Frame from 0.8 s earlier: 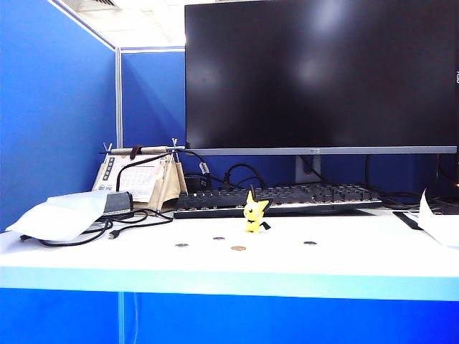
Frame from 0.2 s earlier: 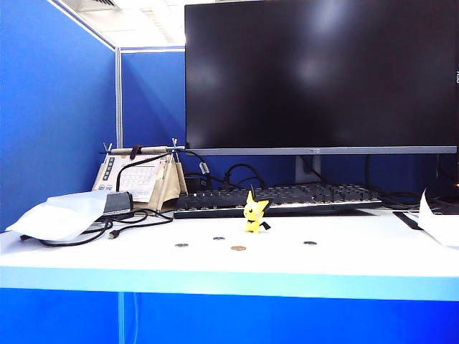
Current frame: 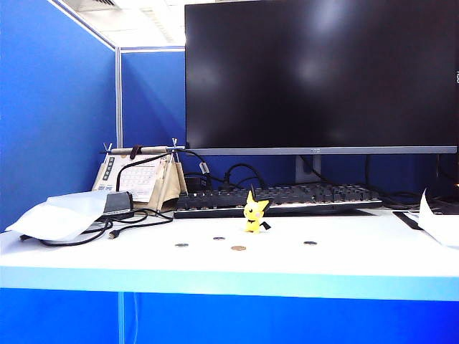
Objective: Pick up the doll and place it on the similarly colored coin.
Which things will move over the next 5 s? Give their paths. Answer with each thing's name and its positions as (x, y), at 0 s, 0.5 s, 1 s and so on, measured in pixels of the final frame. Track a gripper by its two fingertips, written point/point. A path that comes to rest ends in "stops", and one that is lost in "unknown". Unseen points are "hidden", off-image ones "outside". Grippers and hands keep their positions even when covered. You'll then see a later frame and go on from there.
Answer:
robot's right gripper: outside outside outside/(336, 36) (252, 115)/(287, 138) (240, 169)/(275, 188) (230, 192)/(265, 209) (235, 215)/(271, 229) (233, 210)/(269, 224) (242, 210)/(259, 217) (244, 210)/(257, 215) (244, 210)/(254, 214)

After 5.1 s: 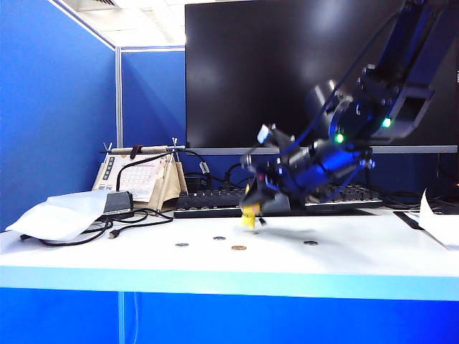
yellow Pichu doll: (251, 209) (244, 191) (245, 188) (238, 203) (238, 215) (243, 226) (243, 227) (242, 236) stops
golden coin: (239, 248) (239, 248) (239, 248) (239, 248) (239, 248) (239, 248) (239, 248) (223, 249) stops
robot's right gripper: (242, 206)/(252, 210) (237, 173)/(247, 178) (237, 174)/(246, 179) (233, 199)/(243, 206) (228, 201)/(239, 205) (232, 221)/(243, 225) (229, 221)/(248, 227) (228, 226)/(253, 234) (225, 186)/(250, 194) (278, 123)/(294, 129) (402, 163)/(426, 170)

